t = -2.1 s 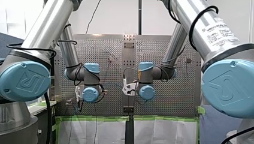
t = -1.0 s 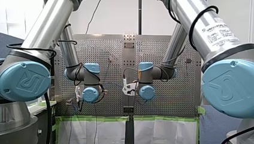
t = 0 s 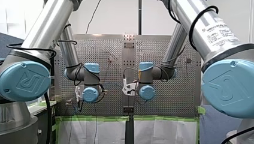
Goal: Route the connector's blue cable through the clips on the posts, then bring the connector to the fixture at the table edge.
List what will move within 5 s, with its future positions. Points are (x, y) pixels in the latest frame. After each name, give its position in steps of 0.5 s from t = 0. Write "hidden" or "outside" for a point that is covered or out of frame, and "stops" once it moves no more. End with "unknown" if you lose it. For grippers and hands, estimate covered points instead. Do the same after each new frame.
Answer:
thin blue cable with connector: (96, 113) (96, 113) (96, 113) (96, 113) (96, 113) (96, 113) (96, 113) (96, 114) (95, 114) (96, 111) (98, 105)
robot's left gripper: (100, 88) (100, 88) (100, 88) (100, 88) (100, 88) (100, 88) (100, 88) (101, 90) (101, 90) (102, 84) (101, 73)
robot's right gripper: (136, 85) (136, 85) (136, 85) (136, 85) (136, 85) (136, 85) (136, 85) (138, 90) (139, 99) (138, 88) (136, 72)

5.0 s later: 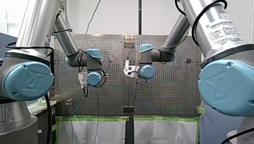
thin blue cable with connector: (98, 105) (97, 100) (96, 98) (94, 97) (94, 97) (94, 97) (95, 97) stops
robot's left gripper: (101, 73) (101, 63) (99, 58) (97, 57) (98, 58) (99, 60) (100, 59) stops
robot's right gripper: (136, 72) (134, 64) (134, 61) (135, 58) (138, 59) (139, 60) (141, 62) (141, 62) (142, 61) (146, 60) (145, 61)

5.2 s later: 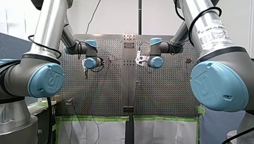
thin blue cable with connector: (96, 96) (99, 96) (98, 96) (101, 96) (103, 96) stops
robot's left gripper: (101, 62) (103, 63) (102, 62) (103, 64) (104, 60) (104, 60) (105, 60) (106, 60) (111, 57) (118, 59) (121, 59)

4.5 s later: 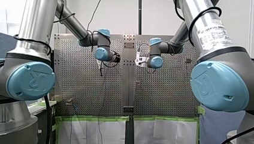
robot's left gripper: (118, 59) (121, 59) (116, 59) (115, 59) (116, 60) (115, 58) (117, 58) (117, 58) (118, 60) (119, 62) (120, 65)

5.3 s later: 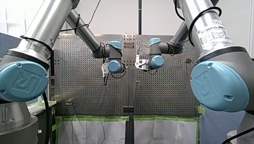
robot's left gripper: (122, 69) (124, 73) (127, 78) (129, 81) (129, 81) (129, 81) (129, 83) (131, 86) (132, 84) stops
robot's right gripper: (145, 68) (146, 71) (146, 72) (148, 75) (154, 78) (155, 77) (155, 80) (157, 82) (161, 81) stops

